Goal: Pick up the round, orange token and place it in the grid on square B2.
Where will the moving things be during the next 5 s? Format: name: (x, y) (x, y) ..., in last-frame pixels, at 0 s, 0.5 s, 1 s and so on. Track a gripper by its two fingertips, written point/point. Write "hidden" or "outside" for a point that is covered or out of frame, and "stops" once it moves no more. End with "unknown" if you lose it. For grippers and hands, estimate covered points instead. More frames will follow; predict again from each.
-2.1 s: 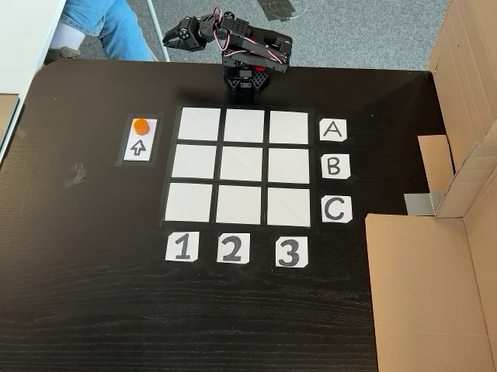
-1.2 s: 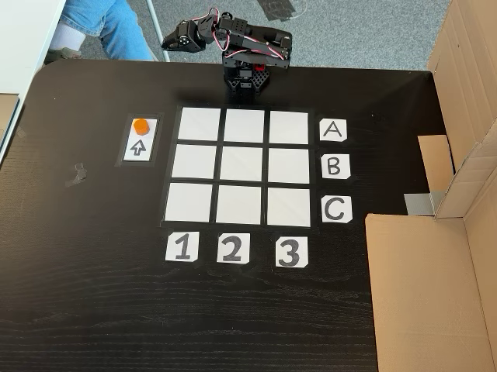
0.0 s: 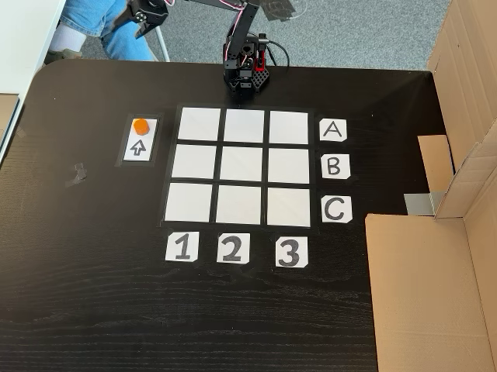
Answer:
round orange token: (141, 126) (141, 126) (141, 126) (141, 126) (141, 126) (141, 126) (141, 126) (141, 126) (139, 123) (155, 115) (185, 108)
gripper: (134, 37)/(113, 33) (133, 55)/(104, 64) (135, 69)/(110, 92) (139, 82)/(116, 113) (139, 95)/(119, 129) (145, 108)/(127, 145) (145, 116)/(127, 153) (148, 124)/(136, 151) (146, 127)/(142, 134) (149, 118)/(145, 125) (173, 108)/(172, 114)

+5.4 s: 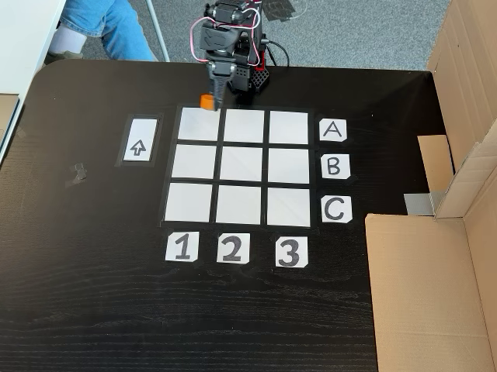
round orange token: (208, 102) (233, 123) (238, 142) (238, 154) (241, 158) stops
gripper: (213, 107)/(216, 112) (242, 123)/(245, 129) (241, 142)/(243, 149) (241, 154)/(243, 162) (246, 157)/(248, 165) (242, 149)/(242, 185) (210, 126)/(194, 133) (139, 42)/(134, 22) (160, 40)/(160, 40) stops

